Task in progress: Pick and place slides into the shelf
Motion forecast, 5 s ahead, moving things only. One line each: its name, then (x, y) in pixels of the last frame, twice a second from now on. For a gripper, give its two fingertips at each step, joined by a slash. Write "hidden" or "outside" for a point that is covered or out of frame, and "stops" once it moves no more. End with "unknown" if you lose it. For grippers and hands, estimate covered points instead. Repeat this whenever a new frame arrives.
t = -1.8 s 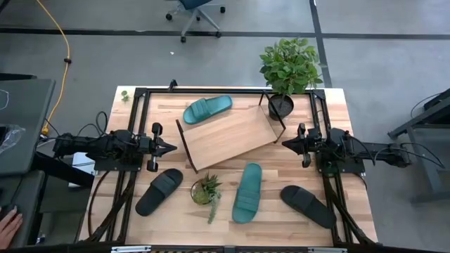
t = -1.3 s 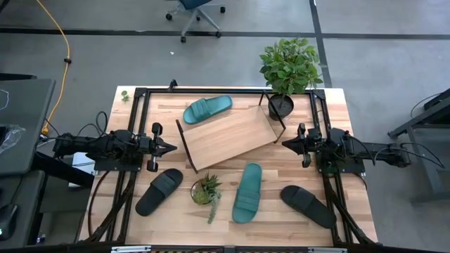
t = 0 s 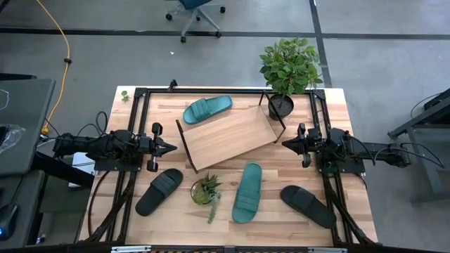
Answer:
robot's left gripper: (177, 149)/(177, 149) (177, 149)/(177, 149) (177, 147)/(177, 147) (177, 147)/(177, 147) (177, 146)/(177, 146) (174, 135)/(174, 135) (161, 123)/(161, 123) (160, 125)/(160, 125) (169, 128)/(169, 128) (171, 129)/(171, 129) (177, 139)/(177, 139)
robot's right gripper: (281, 144)/(281, 144) (281, 144)/(281, 144) (281, 144)/(281, 144) (281, 144)/(281, 144) (281, 140)/(281, 140) (291, 127)/(291, 127) (311, 112)/(311, 112) (298, 140)/(298, 139) (290, 165)/(290, 165) (289, 181)/(289, 180) (288, 189)/(288, 187)

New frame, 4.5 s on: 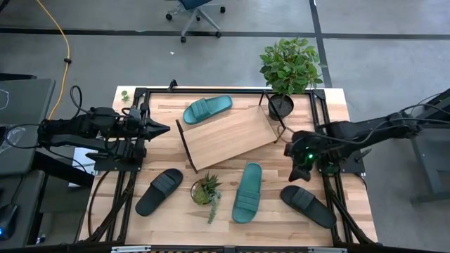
black slide sandal: (308, 206) (308, 206) (308, 206) (308, 206) (308, 206) (308, 206) (308, 207) (310, 208) (311, 210) (309, 208) (298, 197)
robot's left gripper: (171, 129)/(171, 129) (177, 139)/(177, 139) (185, 145)/(185, 145) (177, 152)/(177, 152) (178, 148)/(178, 148) stops
robot's right gripper: (289, 181)/(289, 180) (288, 189)/(288, 187) (288, 190)/(288, 188) (291, 194)/(291, 193) (291, 193)/(291, 191) (294, 195)/(291, 190) (299, 201)/(296, 196) (304, 205)/(301, 201) (304, 205)/(303, 204) (303, 204)/(303, 204) (292, 196)/(292, 196)

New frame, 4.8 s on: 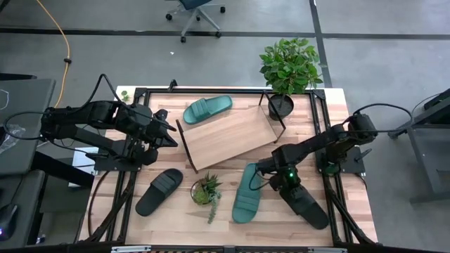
black slide sandal: (304, 204) (288, 186) (273, 167) (258, 152) (244, 141) (230, 131) (226, 119) (229, 106) (231, 92) (233, 81) (233, 82)
robot's left gripper: (177, 146)/(177, 146) (177, 146)/(177, 146) (177, 146)/(177, 146) (178, 144)/(178, 144) (179, 142)/(179, 142) (192, 131)/(192, 131) (202, 120)/(202, 123) (201, 110)/(202, 120) (194, 84)/(198, 94) (195, 84)/(199, 95) (197, 89)/(199, 101)
robot's right gripper: (295, 200)/(295, 200) (285, 188)/(285, 188) (274, 170)/(274, 170) (257, 148)/(257, 148) (238, 127)/(238, 127) (231, 117)/(231, 117) (233, 129)/(233, 129) (234, 106)/(234, 106) (243, 89)/(243, 89) (240, 85)/(240, 85) (240, 84)/(240, 84)

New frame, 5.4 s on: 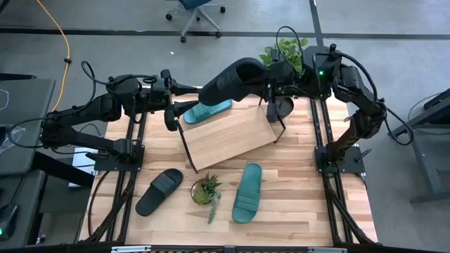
black slide sandal: (233, 82) (228, 85) (223, 89) (221, 89) (221, 89) (221, 89) (213, 100) (205, 112) (208, 127) (210, 131) (210, 131)
robot's left gripper: (198, 89)/(199, 101) (198, 90)/(200, 102) (202, 95)/(203, 106) (202, 99)/(203, 107) (202, 101)/(203, 105) (202, 102)/(202, 105) (199, 110)/(199, 113) (182, 112)/(182, 115) (185, 123)/(185, 126) stops
robot's right gripper: (241, 86)/(241, 86) (239, 88)/(239, 88) (231, 94)/(231, 94) (231, 93)/(231, 93) (231, 93)/(231, 93) (232, 93)/(232, 87) (256, 81)/(257, 74) (250, 102)/(251, 96) (242, 117)/(242, 110) (238, 131)/(238, 124) (232, 135)/(233, 128)

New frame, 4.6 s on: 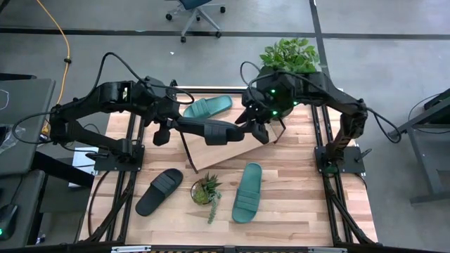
black slide sandal: (210, 131) (210, 131) (210, 131) (212, 131) (218, 133) (224, 133) (229, 131) (253, 84) (233, 105) (224, 118) (214, 129)
robot's left gripper: (187, 123)/(186, 126) (187, 125)/(186, 127) (187, 124)/(186, 127) (187, 124)/(186, 127) (187, 123)/(186, 127) (187, 115)/(186, 126) (187, 113)/(186, 124) (183, 108)/(183, 119) (181, 104)/(182, 114) stops
robot's right gripper: (236, 133)/(236, 126) (232, 134)/(232, 126) (231, 135)/(232, 124) (231, 134)/(233, 125) (232, 129)/(232, 128) (247, 133)/(247, 132) (252, 129)/(252, 128) (277, 98)/(277, 97) (254, 119)/(254, 118) (240, 133)/(240, 133) (228, 144)/(228, 144)

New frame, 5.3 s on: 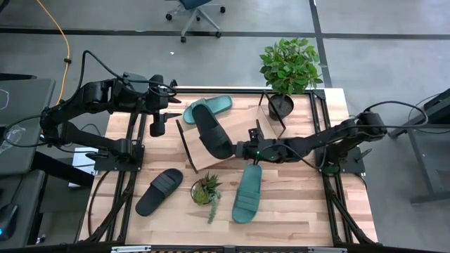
black slide sandal: (212, 132) (210, 140) (210, 140) (207, 144) (205, 146) (203, 146) (202, 145) stops
robot's right gripper: (226, 146)/(226, 146) (222, 154)/(222, 154) (222, 150)/(223, 151) (217, 156)/(218, 157) (213, 156)/(213, 156) stops

